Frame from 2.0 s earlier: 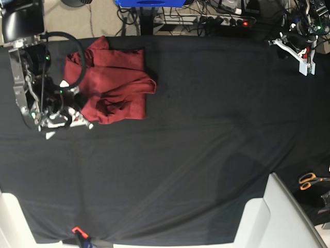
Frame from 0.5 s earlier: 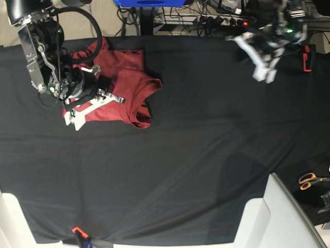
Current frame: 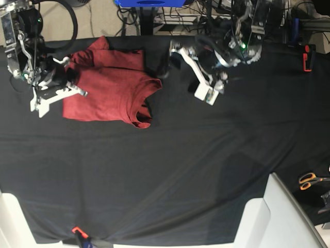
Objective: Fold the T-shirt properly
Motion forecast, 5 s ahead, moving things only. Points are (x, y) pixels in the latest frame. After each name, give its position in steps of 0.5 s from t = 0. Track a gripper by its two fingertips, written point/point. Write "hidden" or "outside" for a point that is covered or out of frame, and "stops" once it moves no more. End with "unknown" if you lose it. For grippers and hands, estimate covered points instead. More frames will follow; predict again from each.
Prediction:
robot's left gripper: (188, 88)/(160, 74) (160, 96)/(133, 84) (153, 92)/(140, 86) (147, 86)/(147, 85) (144, 75)/(144, 74) (142, 63)/(142, 63) (147, 58)/(146, 58) (165, 57)/(156, 51) (216, 73)/(199, 65) (250, 83)/(234, 80) (250, 82)/(234, 79)
robot's right gripper: (73, 90)/(71, 89) (70, 88)/(68, 86) (70, 88)/(68, 86) (70, 88)/(68, 86) (71, 87)/(68, 86) (74, 86)/(72, 85) (75, 86)/(73, 85) (75, 86)/(73, 85) (76, 102)/(74, 101) (79, 84)/(76, 82) (96, 70)/(94, 69)

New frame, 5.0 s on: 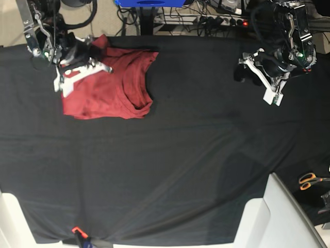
red T-shirt: (106, 82) (106, 82) (106, 82) (105, 82) (105, 83) (104, 84) (110, 86) (125, 92) (137, 104) (134, 108) (123, 107)
robot's left gripper: (252, 83)/(236, 79) (199, 87)/(181, 81) (165, 80)/(146, 72) (143, 78)/(124, 69) (129, 84)/(111, 71) (123, 85)/(109, 75) (117, 81)/(115, 79) (141, 98)/(138, 96) (156, 116)/(155, 112) (139, 122)/(140, 117) (126, 122)/(128, 117)
robot's right gripper: (95, 68)/(93, 66) (93, 93)/(91, 92) (71, 99)/(69, 97) (43, 97)/(41, 95) (43, 94)/(41, 92) (43, 93)/(41, 91) (43, 91)/(41, 89) (43, 91)/(41, 89) (51, 89)/(49, 87) (39, 89)/(38, 87) (39, 89)/(38, 87)

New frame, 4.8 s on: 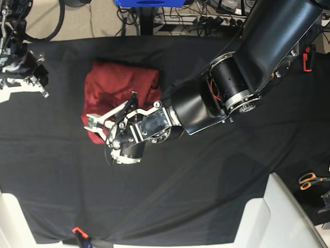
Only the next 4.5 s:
red T-shirt: (123, 105) (124, 108) (125, 111) (126, 114) stops
robot's left gripper: (124, 122)/(125, 117) (127, 121)/(129, 116) (129, 124)/(131, 118) (127, 137)/(133, 115) (121, 169)/(129, 137) (132, 175)/(132, 174) (215, 133)/(215, 132) (264, 95)/(264, 95) (267, 28)/(267, 28) outside
robot's right gripper: (39, 89)/(38, 87) (39, 89)/(38, 87) (40, 85)/(38, 83) (40, 85)/(38, 83) (40, 85)/(38, 83) (31, 89)/(30, 87) (20, 76)/(19, 74) outside (13, 15)/(11, 14) outside

